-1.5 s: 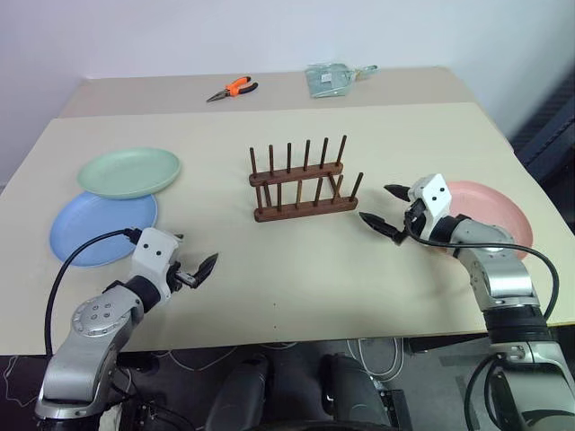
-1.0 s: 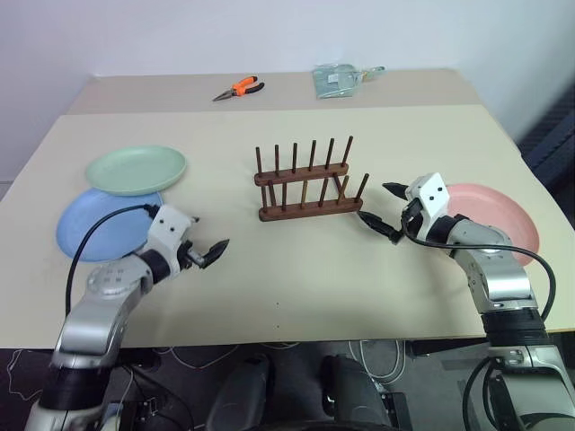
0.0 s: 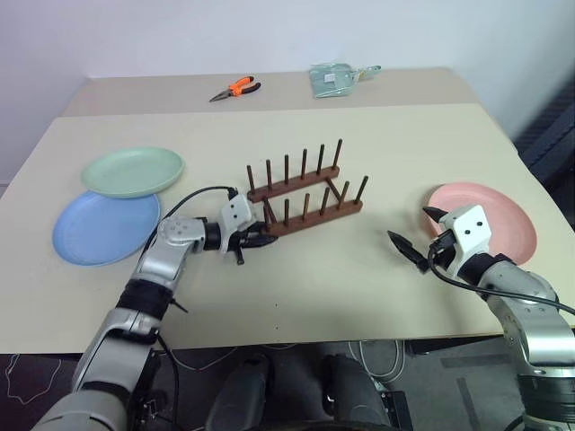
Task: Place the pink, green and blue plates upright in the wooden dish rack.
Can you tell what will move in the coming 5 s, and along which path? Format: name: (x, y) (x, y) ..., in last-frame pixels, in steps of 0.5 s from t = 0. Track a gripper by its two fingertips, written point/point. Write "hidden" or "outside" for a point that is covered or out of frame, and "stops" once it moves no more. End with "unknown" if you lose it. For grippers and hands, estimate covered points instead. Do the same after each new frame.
wooden dish rack: (305, 194) (315, 208) (325, 223) (323, 209) (322, 198) (321, 189) (317, 188) stops
pink plate: (482, 224) (485, 226) (488, 228) (489, 229) (489, 229) (496, 225) (440, 79) (367, 101) (363, 135) (363, 152) (364, 152)
left gripper: (278, 237)/(268, 226) (282, 253)/(275, 245) (287, 270)/(282, 265) (291, 258)/(287, 253) (293, 252)/(290, 247) (299, 242)/(296, 239) (287, 239)/(285, 235) (290, 231)/(287, 227) (288, 232)/(285, 228) (235, 208)/(213, 190) (100, 177)/(78, 162)
right gripper: (387, 231)/(422, 207) (376, 244)/(397, 229) (365, 258)/(372, 252) (383, 247)/(389, 243) (421, 241)/(430, 236) (456, 235)/(464, 231) (412, 97)/(420, 94) (367, 92)/(373, 90) (371, 101)/(376, 99) (368, 106)/(406, 83) (286, 160)/(314, 99)

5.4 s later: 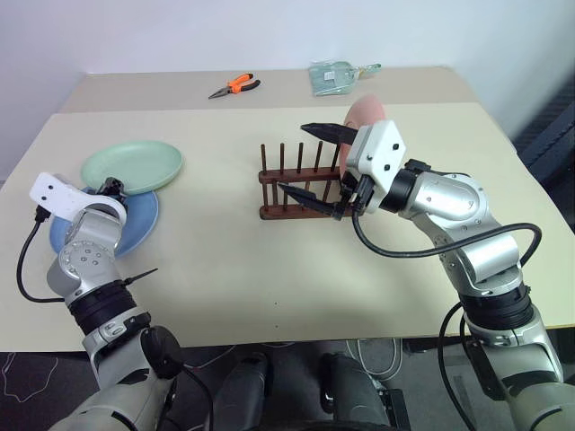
wooden dish rack: (314, 186) (314, 186) (312, 186) (309, 185) (307, 185) (305, 185) (303, 184) (302, 184) stops
pink plate: (363, 152) (365, 152) (362, 152) (359, 152) (358, 152) (354, 151) (351, 150) (349, 150) stops
green plate: (131, 167) (164, 134) (200, 111) (237, 88) (261, 56) (277, 87) (293, 118) (308, 152) (307, 152) (305, 152) (303, 152)
blue plate: (104, 222) (105, 215) (102, 217) (99, 220) (98, 222) (96, 223) (94, 224) (93, 225) (93, 225) (135, 185) (188, 135)
left gripper: (118, 183)/(111, 179) (130, 160)/(124, 155) (117, 132)/(98, 133) (104, 105)/(71, 110) (128, 127)/(84, 131) (178, 168)/(140, 163) (228, 209)/(195, 195) (267, 242)/(236, 219) (116, 194)/(77, 195) (112, 153)/(83, 158) (145, 114)/(130, 117)
right gripper: (277, 183)/(300, 127) (274, 187)/(297, 130) (269, 172)/(284, 133) (263, 157)/(270, 135) (248, 121)/(252, 114) (265, 117)/(276, 109) (282, 112)/(300, 104) (299, 105)/(326, 92) (248, 173)/(263, 120) (233, 191)/(241, 132) (227, 196)/(230, 139)

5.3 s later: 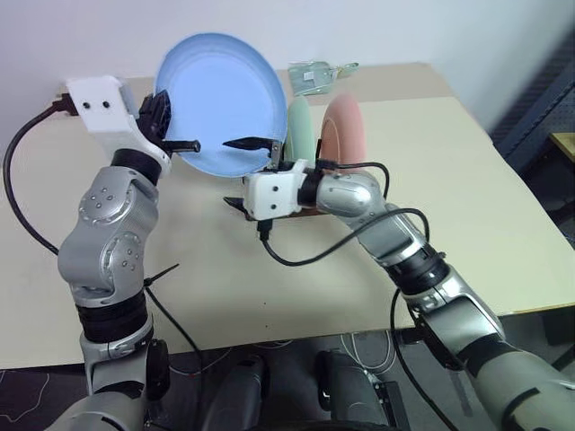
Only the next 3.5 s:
blue plate: (220, 105) (211, 103) (212, 87) (229, 101) (248, 125) (254, 146) (256, 151) (259, 156)
left gripper: (165, 90)/(158, 92) (168, 83)/(141, 88) (82, 115)/(39, 125) (119, 163)/(80, 166) (194, 214)/(160, 205) (216, 226)/(185, 215) (220, 227)/(190, 215) (225, 228)/(196, 215)
right gripper: (224, 198)/(223, 144) (217, 170)/(213, 157) (211, 153)/(213, 145) (222, 139)/(227, 134) (237, 126)/(243, 126) (272, 144)/(294, 138) (329, 173)/(357, 158) (385, 203)/(420, 178)

